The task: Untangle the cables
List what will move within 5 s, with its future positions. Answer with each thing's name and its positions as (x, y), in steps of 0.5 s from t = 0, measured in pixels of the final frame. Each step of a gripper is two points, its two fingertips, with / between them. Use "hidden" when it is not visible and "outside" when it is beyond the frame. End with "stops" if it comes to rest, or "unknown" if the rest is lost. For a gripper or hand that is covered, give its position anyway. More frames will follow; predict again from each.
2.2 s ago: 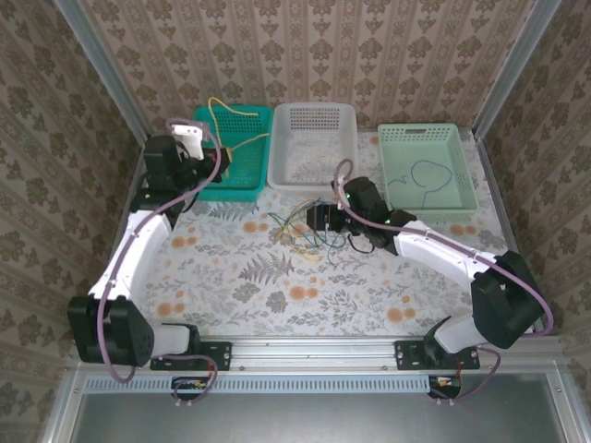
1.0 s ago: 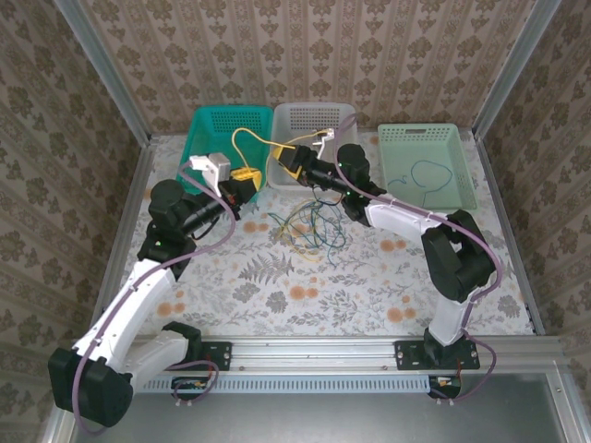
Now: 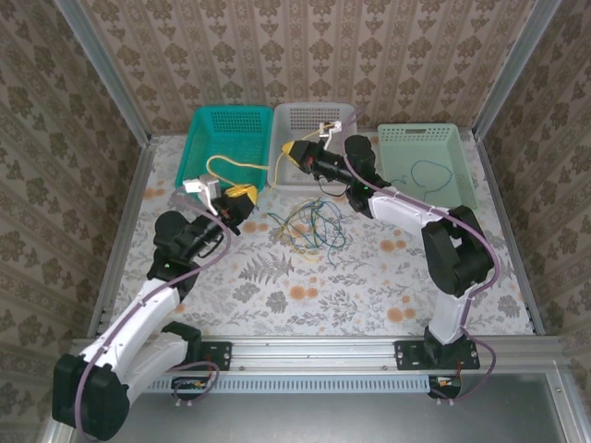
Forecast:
yellow cable: (261, 171) (287, 186) (310, 202) (322, 211) (327, 211) (328, 209) (325, 204) (319, 195) (305, 185) (295, 185) (288, 199)
robot's left gripper: (253, 187)/(254, 188) (216, 199)/(244, 208) (242, 198)/(268, 214) (255, 209)/(279, 229) (265, 212)/(289, 231) (265, 203)/(287, 218) (272, 198)/(273, 199) (226, 191)/(226, 190) (211, 196)/(211, 195) (167, 191)/(193, 176) (249, 176)/(276, 196)
robot's right gripper: (285, 148)/(285, 148) (313, 159)/(313, 159) (333, 182)/(334, 182) (340, 180)/(341, 180) (341, 177)/(342, 177) (338, 177)/(338, 177) (344, 178)/(344, 178) (361, 177)/(361, 177) (360, 171)/(361, 171) (323, 133)/(323, 133) (301, 152)/(301, 152)

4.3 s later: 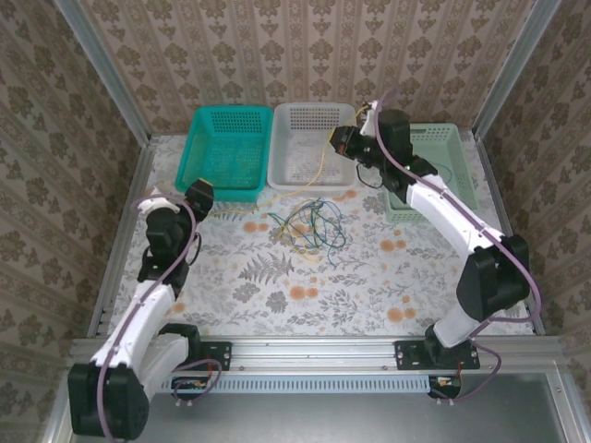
yellow cable: (297, 179) (291, 194) (285, 208) (271, 207) (246, 182) (227, 158) (229, 147) (227, 153) stops
robot's left gripper: (190, 197)/(203, 182) (189, 176)/(224, 179) (277, 193)/(295, 216) (287, 204)/(300, 224) (283, 206)/(283, 206) (251, 146)/(251, 147) (250, 126)/(250, 126) (241, 151)/(257, 157) (227, 136)/(252, 143) (255, 201)/(277, 208) (255, 206)/(276, 212)
robot's right gripper: (332, 135)/(332, 135) (305, 147)/(305, 147) (298, 157)/(298, 157) (296, 157)/(296, 157) (292, 154)/(310, 154) (305, 189)/(332, 190) (317, 208)/(342, 210) (315, 211)/(337, 210) (307, 228)/(321, 223) (297, 249)/(306, 243) (303, 250)/(312, 245)

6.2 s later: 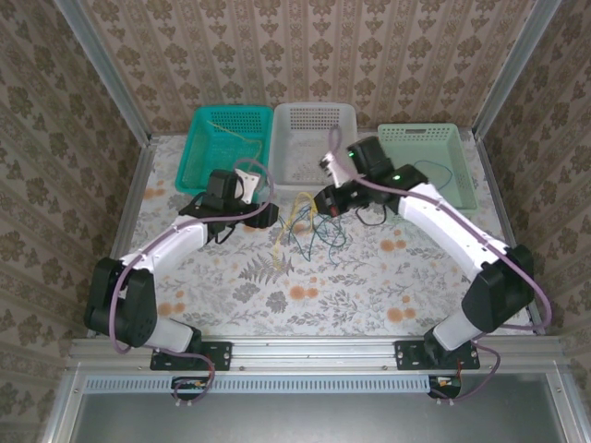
yellow cable: (295, 219) (304, 207) (309, 198) (311, 194) (305, 195) (291, 197) (259, 165) (240, 146) (240, 150) (240, 154) (237, 165)
yellow cable: (294, 223) (299, 215) (304, 209) (305, 207) (303, 215) (296, 228) stops
robot's left gripper: (253, 205)/(275, 211) (255, 200)/(276, 208) (287, 204)/(304, 216) (300, 210)/(302, 211) (277, 192)/(277, 192) (267, 185)/(267, 185) (237, 145)/(237, 145) (201, 108)/(202, 108) (202, 114)/(203, 114) (206, 120)/(216, 123) (190, 132)/(224, 138)
robot's right gripper: (312, 208)/(313, 208) (321, 199)/(322, 199) (319, 189)/(319, 189) (325, 186)/(325, 186) (357, 216)/(357, 216) (373, 215)/(373, 215) (367, 212)/(367, 212) (365, 215)/(366, 215) (363, 215)/(363, 215) (362, 215)/(363, 215) (330, 223)/(345, 219)

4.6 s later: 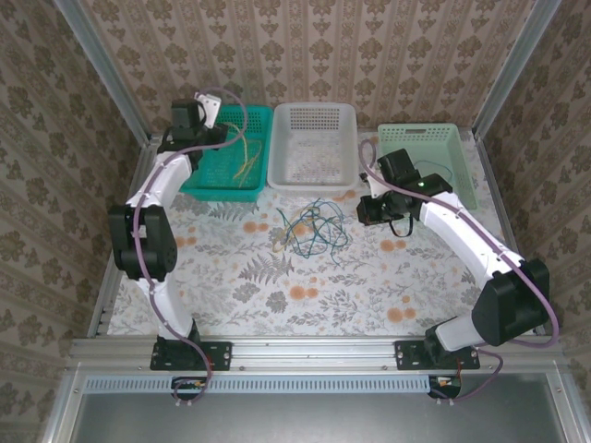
yellow cable: (240, 155) (237, 167) (235, 172) stops
yellow cable: (294, 230) (294, 230) (294, 230) (294, 230) (293, 229) (291, 215) (282, 192) (266, 170) (263, 168) (276, 176) (288, 181)
robot's left gripper: (202, 122)/(220, 128) (198, 135)/(232, 141) (266, 212)/(288, 225) (277, 232)/(294, 245) (281, 242)/(288, 247) (284, 224)/(285, 225) (278, 214)/(279, 214) (261, 198)/(261, 198) (259, 199)/(259, 199) (267, 210)/(267, 210) (277, 210)/(278, 210)
robot's right gripper: (360, 216)/(362, 216) (324, 220)/(338, 218) (314, 218)/(331, 217) (321, 213)/(339, 212) (325, 212)/(342, 212) (311, 239)/(327, 236) (284, 243)/(299, 239) (296, 247)/(296, 247) (290, 233)/(302, 232) (307, 195)/(317, 195) (299, 195)/(310, 186)

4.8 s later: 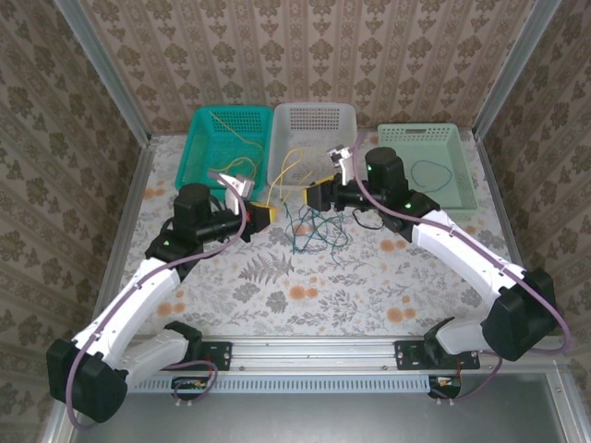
yellow cable: (286, 179) (290, 183) (294, 187) (295, 186) (296, 186) (299, 191) (302, 203) (304, 205) (306, 196) (306, 193) (306, 190)
robot's left gripper: (275, 210)/(275, 210) (282, 209)/(282, 210) (290, 212)/(290, 212) (290, 211)/(291, 212) (290, 213)/(291, 213) (290, 212)/(290, 213) (292, 230)/(292, 230) (294, 248)/(294, 248) (294, 230)/(294, 231) (291, 223)/(291, 223) (294, 215)/(294, 215)
robot's right gripper: (302, 193)/(312, 187) (299, 195)/(311, 186) (293, 190)/(303, 182) (298, 190)/(310, 182) (293, 185)/(306, 178) (308, 176)/(308, 176) (345, 149)/(345, 149) (341, 159)/(343, 155) (351, 160)/(384, 136) (350, 184)/(380, 161) (300, 244)/(312, 211)

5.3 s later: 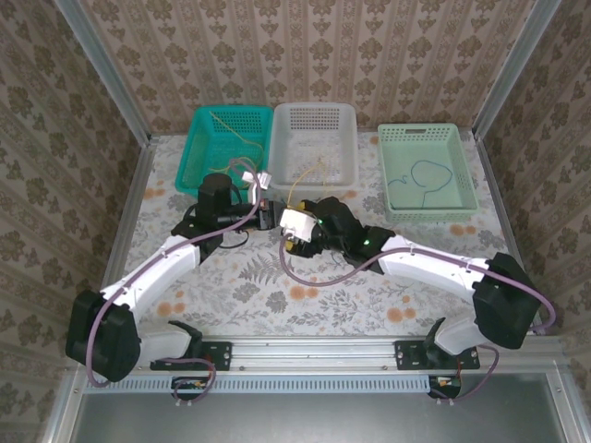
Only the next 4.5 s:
yellow cable: (306, 188) (293, 187) (281, 186) (260, 154) (235, 132) (220, 128) (230, 131) (232, 141) (232, 148) (232, 149)
robot's left gripper: (295, 212)/(295, 212) (292, 205)/(293, 205) (279, 191)/(280, 191) (272, 186)/(272, 186) (224, 127)/(225, 127) (223, 115)/(223, 115) (231, 121)/(231, 121) (237, 149)/(239, 150) (222, 160)/(239, 161) (222, 146)/(254, 151)
robot's right gripper: (289, 239)/(298, 211) (282, 234)/(283, 231) (265, 230)/(265, 230) (260, 224)/(270, 229) (312, 194)/(333, 198) (332, 203)/(355, 208) (334, 201)/(357, 206) (335, 201)/(358, 206) (339, 207)/(360, 210) (318, 226)/(339, 224)

